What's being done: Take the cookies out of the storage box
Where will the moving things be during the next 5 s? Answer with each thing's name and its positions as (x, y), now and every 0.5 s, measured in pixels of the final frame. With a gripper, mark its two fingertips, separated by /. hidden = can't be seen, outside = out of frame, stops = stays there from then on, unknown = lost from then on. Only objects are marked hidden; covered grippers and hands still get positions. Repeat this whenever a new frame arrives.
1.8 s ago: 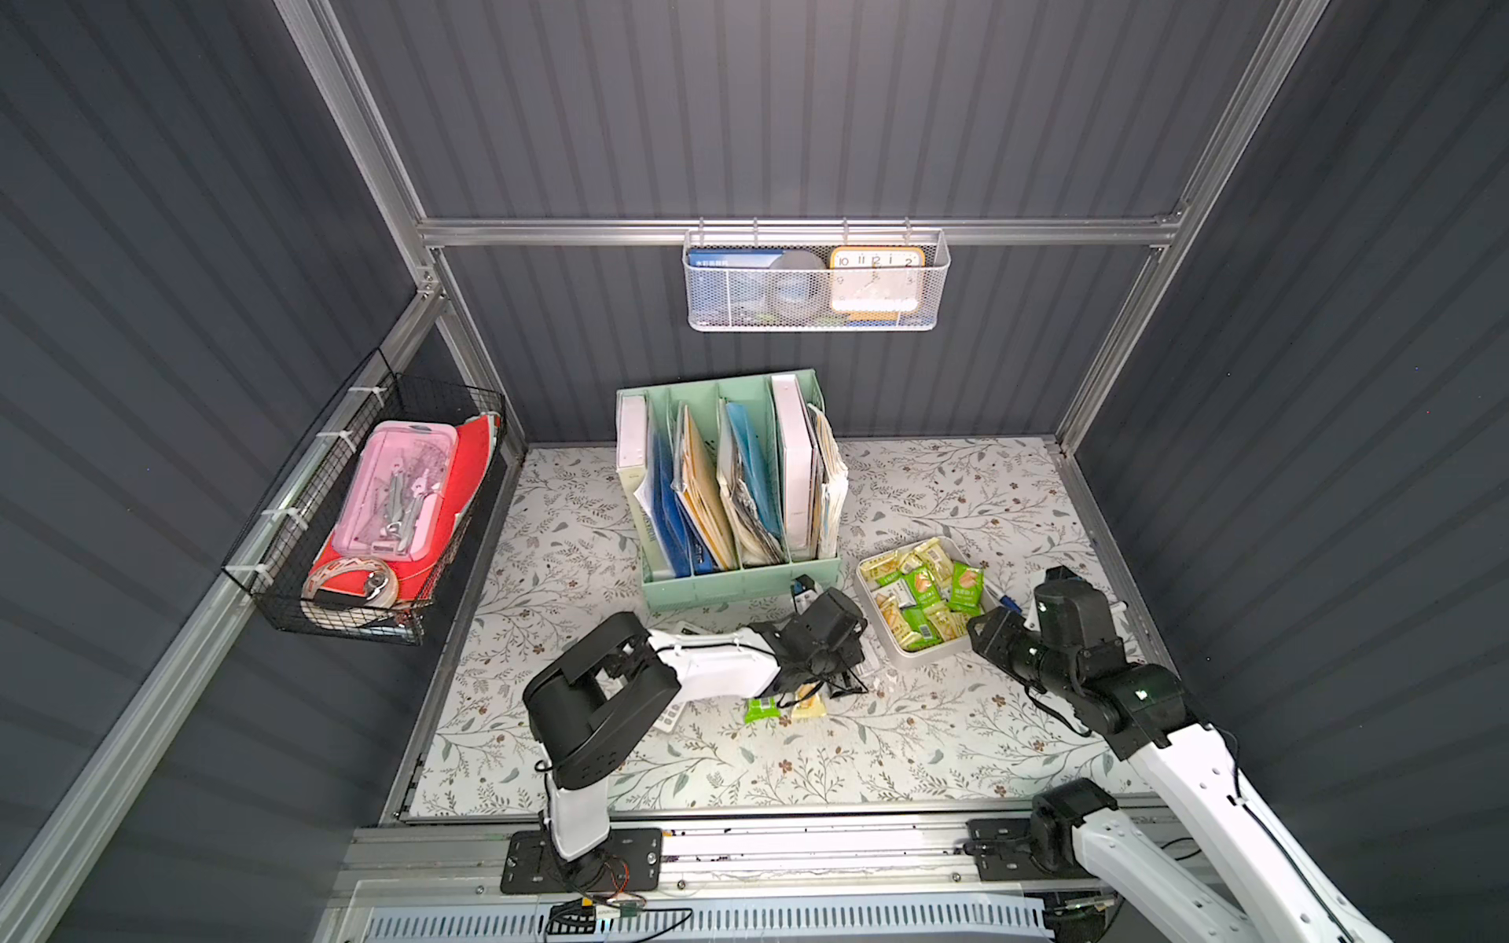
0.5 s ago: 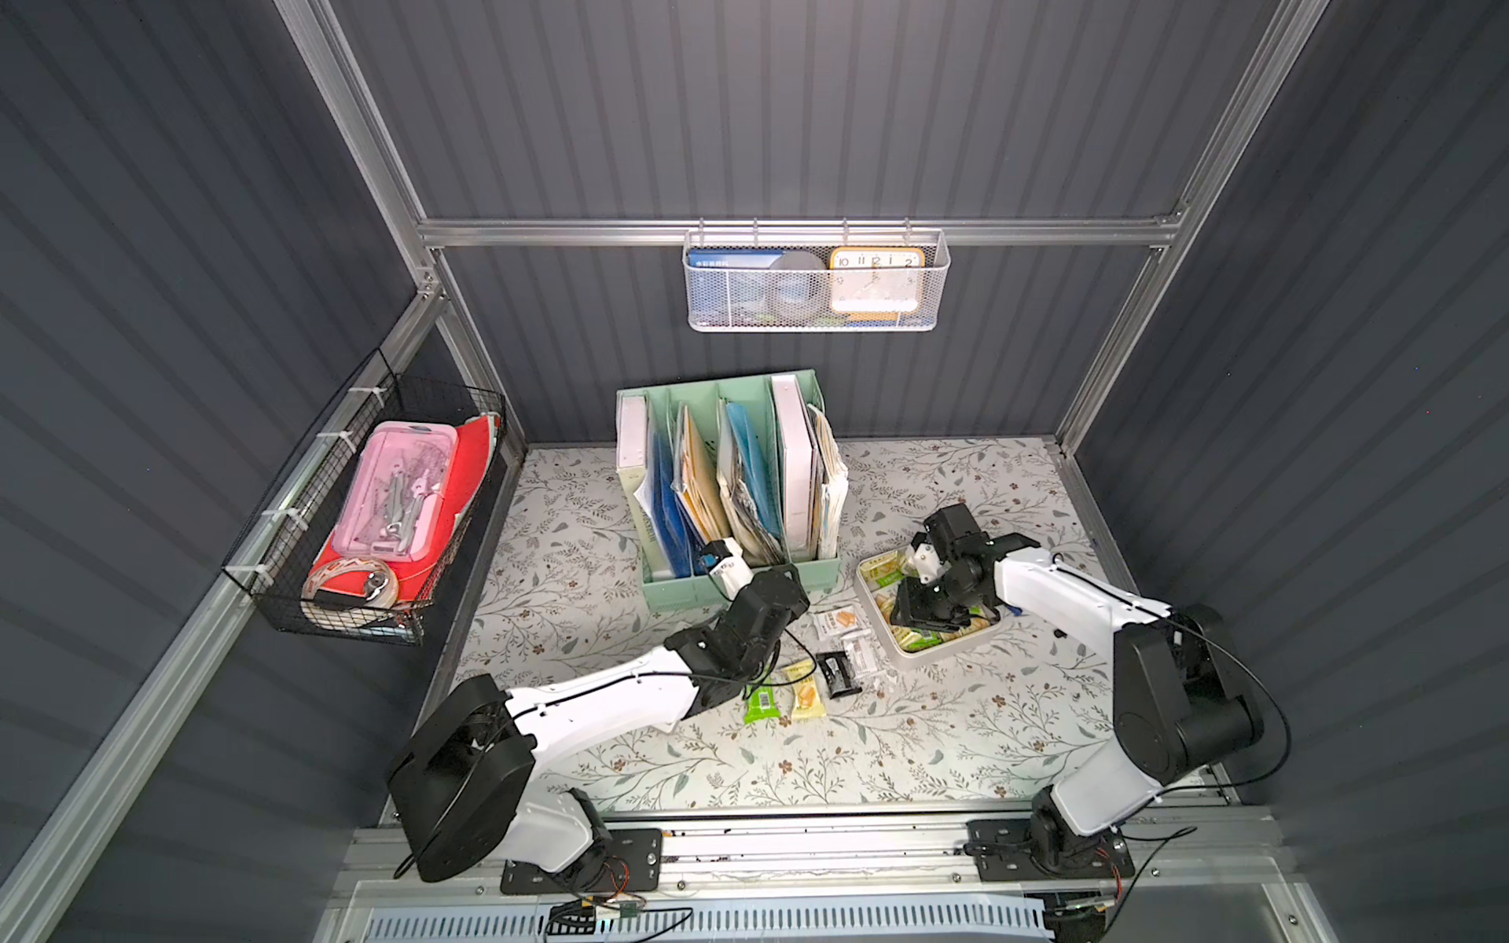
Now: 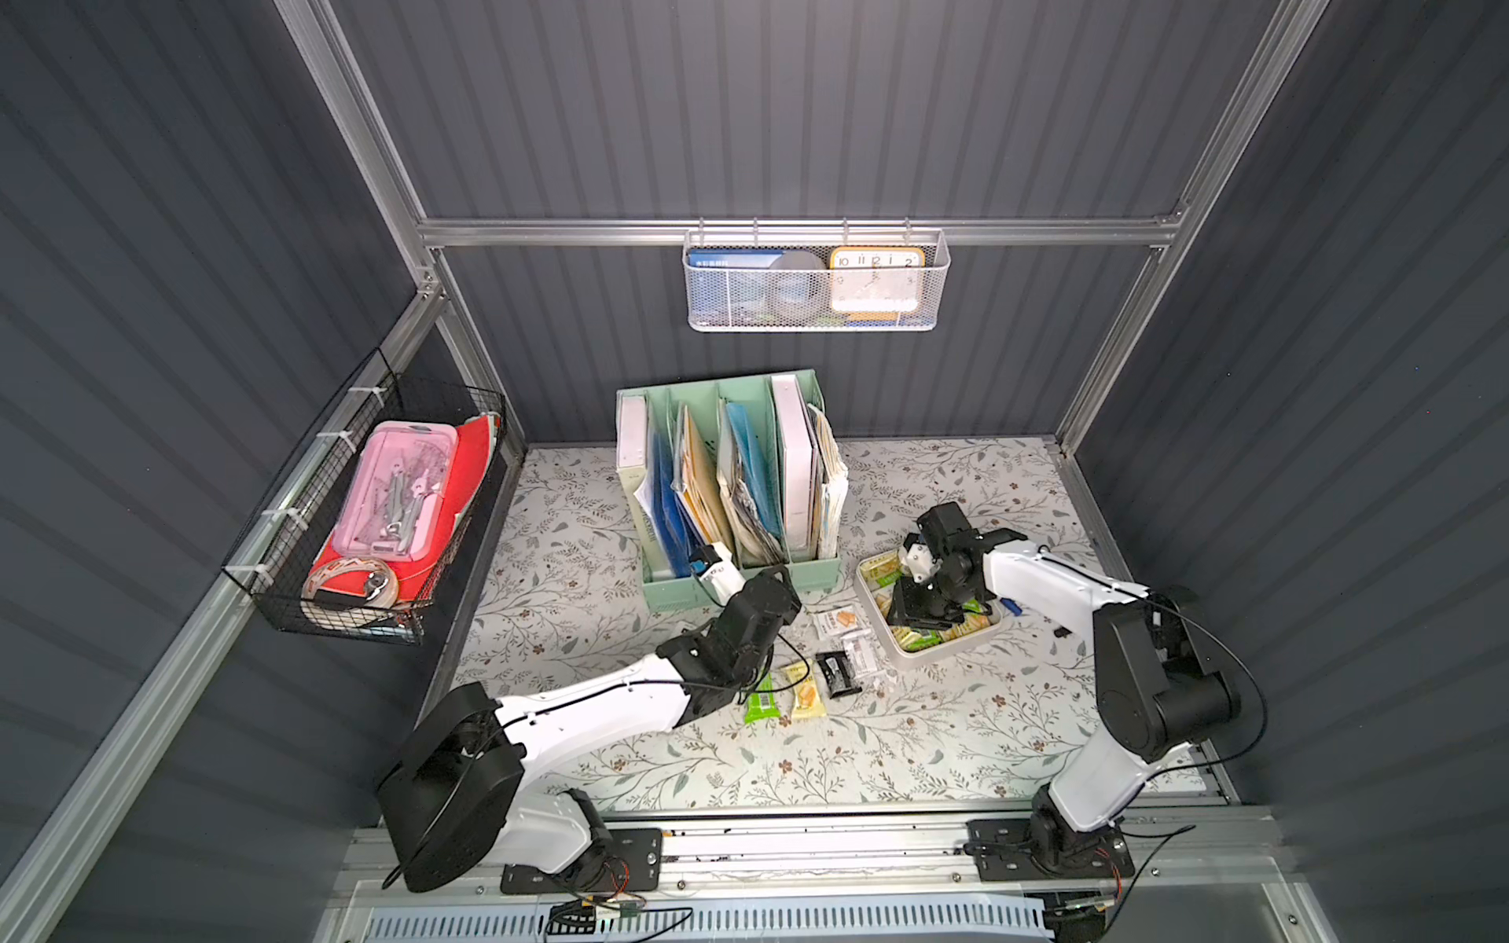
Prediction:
yellow cookie packet: (896, 622) (896, 622) (896, 621) (893, 606) (842, 611) (809, 619) (795, 629) stops
left gripper: (788, 594)/(799, 606) (785, 594)/(797, 606) (780, 594)/(792, 606) (772, 597)/(784, 609) (757, 609)/(769, 621) (741, 618)/(753, 629) stops
right gripper: (891, 608)/(896, 627) (891, 613)/(896, 625) (892, 614)/(894, 621) (897, 599)/(900, 609) (847, 606)/(849, 615) (813, 613)/(815, 622) (798, 618)/(802, 629) (834, 613)/(841, 627) (899, 602)/(911, 618) (940, 597)/(957, 610) (950, 598)/(969, 604)

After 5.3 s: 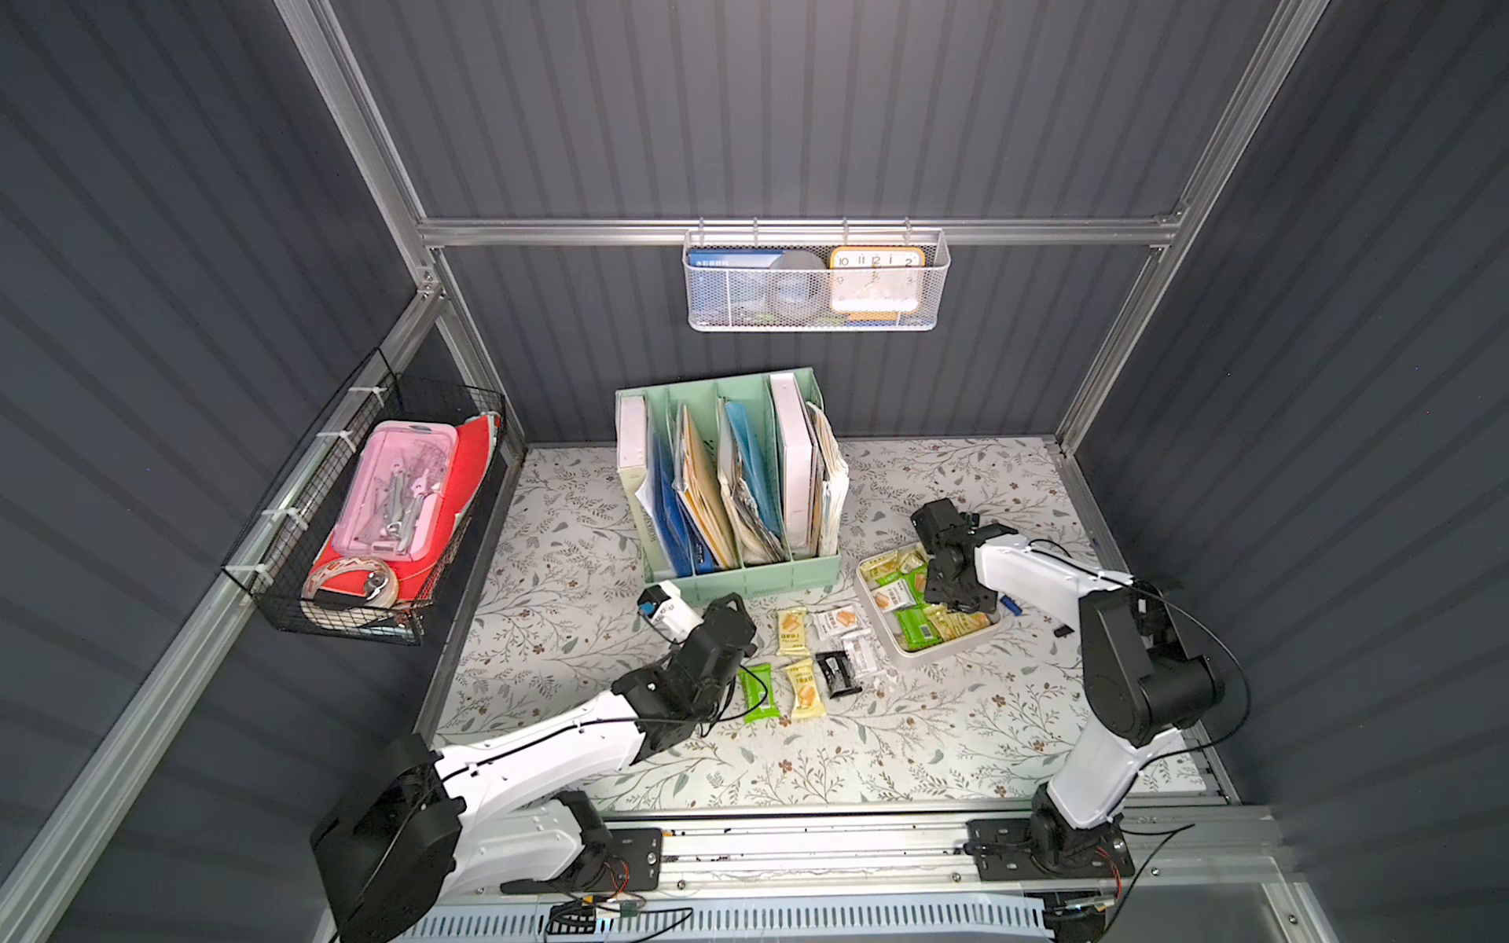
left gripper: (745, 618)/(757, 629) (745, 618)/(757, 629) (746, 618)/(758, 629) (747, 618)/(759, 629) (747, 618)/(759, 629) (765, 613)/(777, 624) (836, 596)/(847, 609) (911, 581)/(920, 598) (937, 560)/(944, 579) stops
right gripper: (952, 596)/(969, 601) (957, 595)/(966, 598) (944, 604)/(953, 607) (907, 660)/(916, 664) (888, 726)/(899, 726) (891, 707)/(904, 711) (938, 651)/(950, 667) (988, 646)/(1000, 663) stops

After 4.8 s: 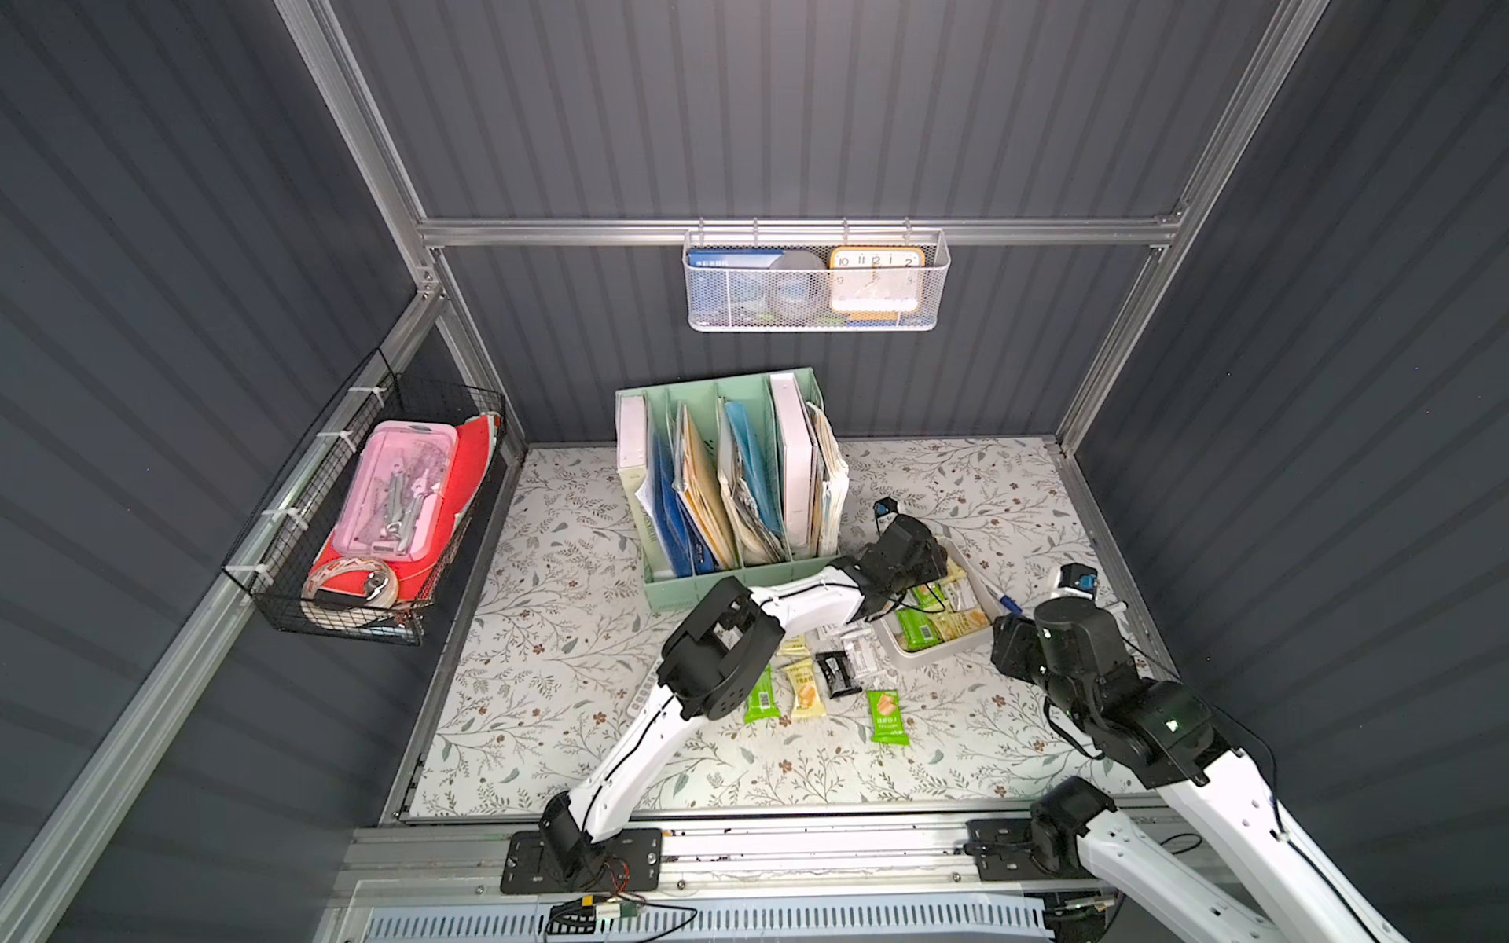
pale yellow cookie packet: (936, 561) (941, 563) (943, 563) (943, 561) (941, 554) (922, 582) (874, 662) (852, 714) (844, 733) stops
left gripper: (938, 556)/(946, 573) (940, 560)/(946, 569) (938, 561)/(942, 568) (934, 559)/(938, 566) (929, 552)/(934, 559) (908, 582)/(912, 589) (862, 655)/(865, 664) (842, 703)/(844, 712) (839, 714)/(842, 731) (840, 654)/(848, 677) (780, 592)/(795, 620)
right gripper: (993, 655)/(1004, 672) (993, 655)/(1004, 672) (993, 655)/(1004, 672) (993, 655)/(1004, 672) (995, 658)/(1007, 674) (993, 658)/(1004, 674) (982, 652)/(994, 671) (975, 651)/(987, 668) (974, 651)/(986, 667) (945, 638)/(959, 654) (903, 596)/(922, 604)

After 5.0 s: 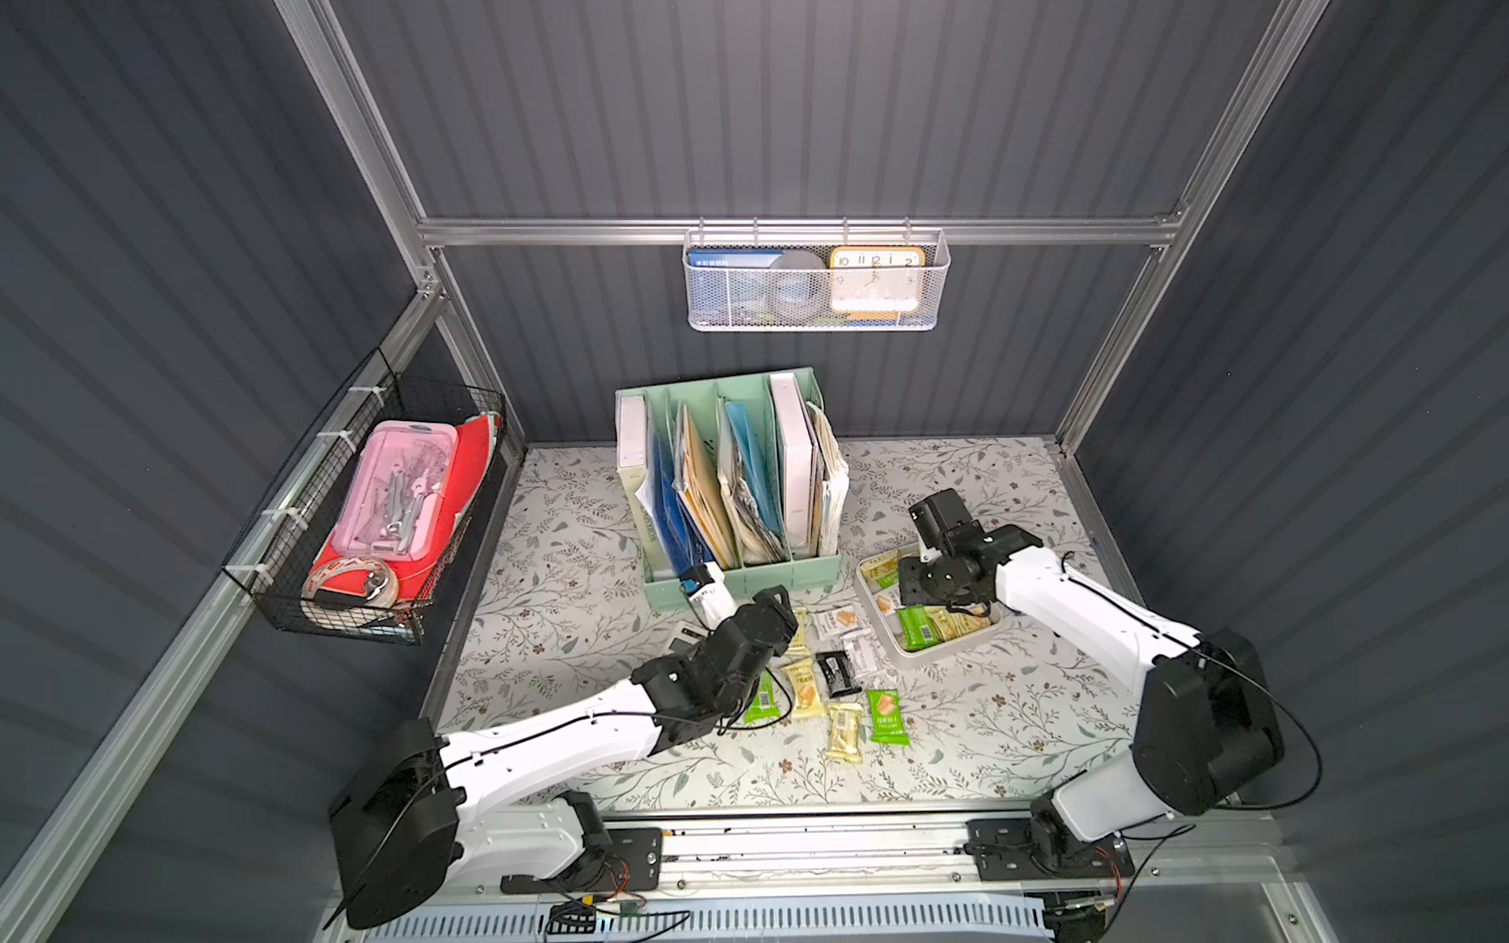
green cookie packet: (917, 627) (917, 627) (917, 627) (917, 627) (922, 659) (928, 695) (925, 712) stops
left gripper: (780, 592)/(795, 620) (773, 586)/(787, 614) (769, 582)/(783, 611) (769, 582)/(783, 611) (776, 584)/(790, 611) (785, 586)/(797, 612) (791, 586)/(803, 612) (798, 582)/(807, 610) (816, 572)/(823, 600) stops
right gripper: (903, 596)/(922, 604) (900, 616)/(922, 620) (901, 627)/(921, 629) (907, 627)/(920, 627) (912, 660)/(924, 660) (917, 699)/(929, 699) (915, 716)/(929, 717) (908, 709)/(929, 711) (914, 622)/(931, 633) (896, 592)/(919, 614) (885, 583)/(911, 611)

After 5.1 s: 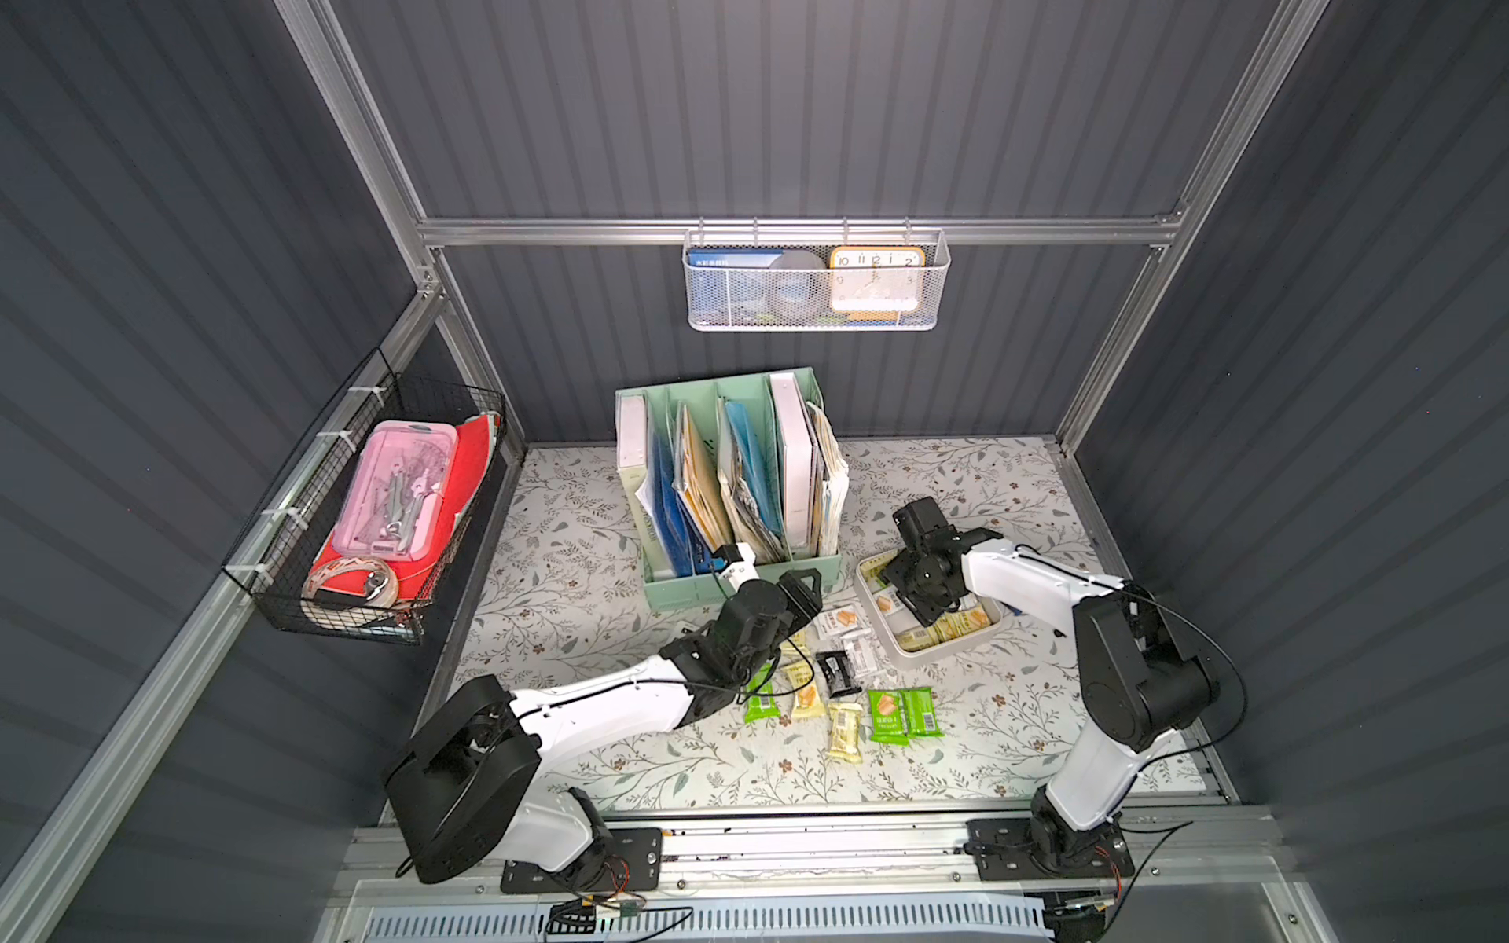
white and orange cookie packet: (894, 599) (894, 599) (894, 599) (896, 597) (861, 676) (814, 743) (799, 747) stops
left gripper: (816, 573)/(823, 601) (812, 571)/(819, 597) (809, 571)/(816, 596) (799, 571)/(806, 600) (759, 586)/(769, 612) (719, 601)/(733, 629) (706, 610)/(719, 638) (747, 602)/(758, 630) (835, 575)/(842, 604) (910, 578)/(915, 601) (931, 575)/(924, 596)
right gripper: (884, 582)/(910, 611) (886, 586)/(906, 607) (894, 591)/(903, 602) (902, 585)/(910, 594) (859, 660)/(869, 666) (806, 731)/(818, 733) (787, 738)/(807, 738) (828, 695)/(851, 701) (941, 613)/(952, 627) (986, 613)/(997, 629) (981, 620)/(993, 637)

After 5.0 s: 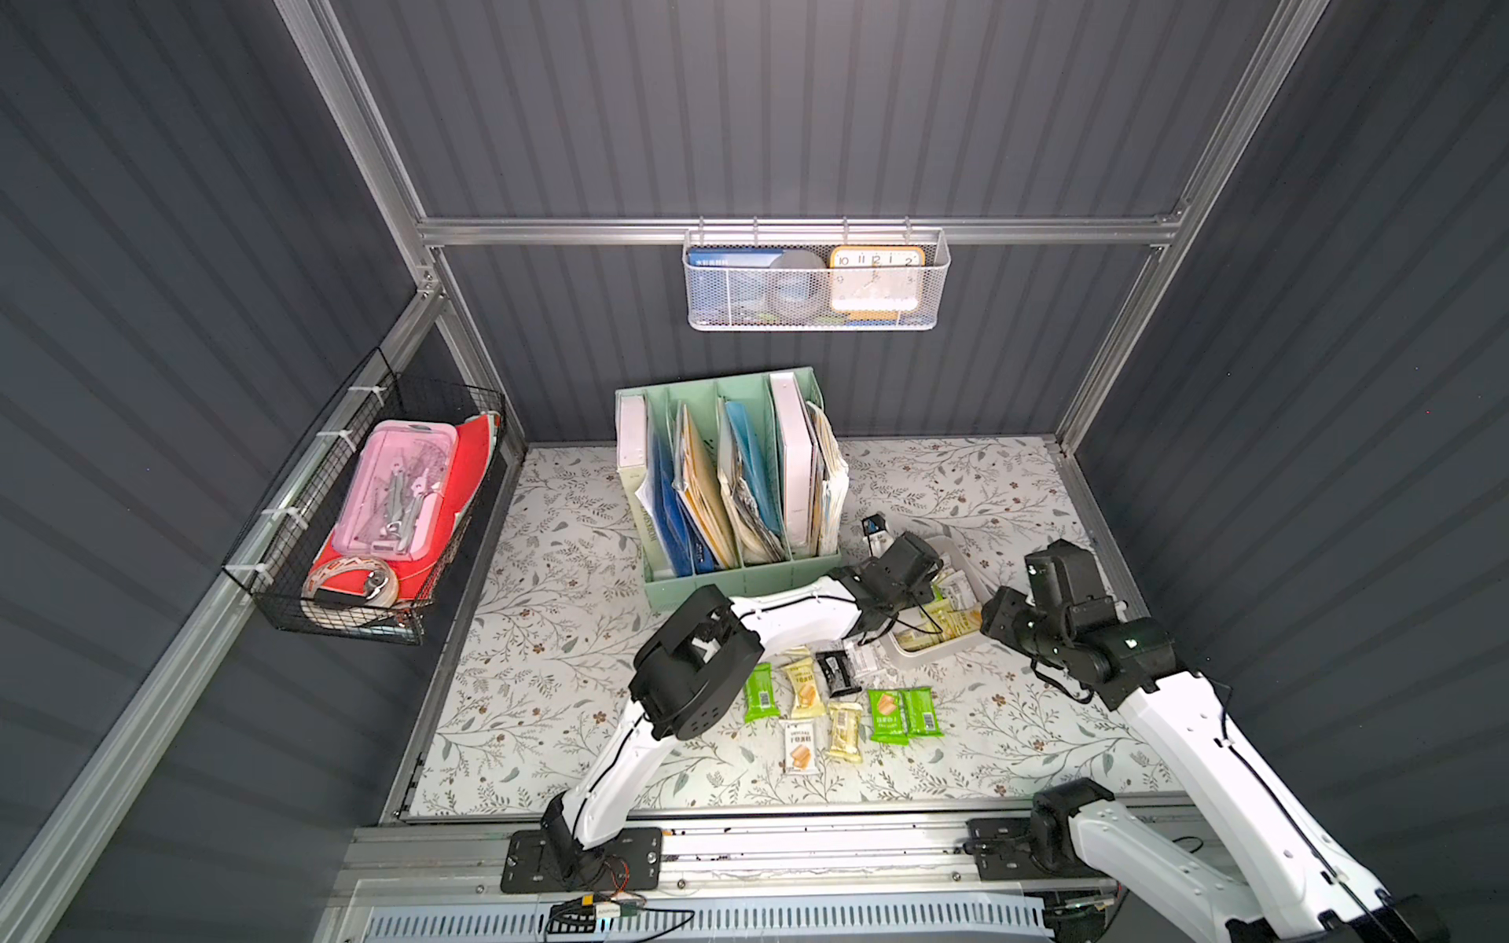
green cookie packet: (924, 587) (925, 588) (928, 591) (923, 583) (880, 604) (787, 680) (759, 745) stops
left gripper: (931, 575)/(924, 596) (933, 581)/(924, 596) (930, 583)/(924, 593) (921, 576)/(916, 584) (874, 597)/(869, 606) (776, 675)/(774, 685) (755, 733)/(750, 743) (766, 727)/(752, 743) (772, 670)/(764, 691) (771, 624)/(771, 648) (771, 613)/(773, 637)
right gripper: (981, 620)/(993, 637) (981, 622)/(992, 639) (979, 622)/(991, 639) (978, 622)/(989, 639) (971, 621)/(983, 638) (958, 618)/(969, 637) (952, 618)/(964, 637) (951, 618)/(962, 637) (933, 609)/(946, 626) stops

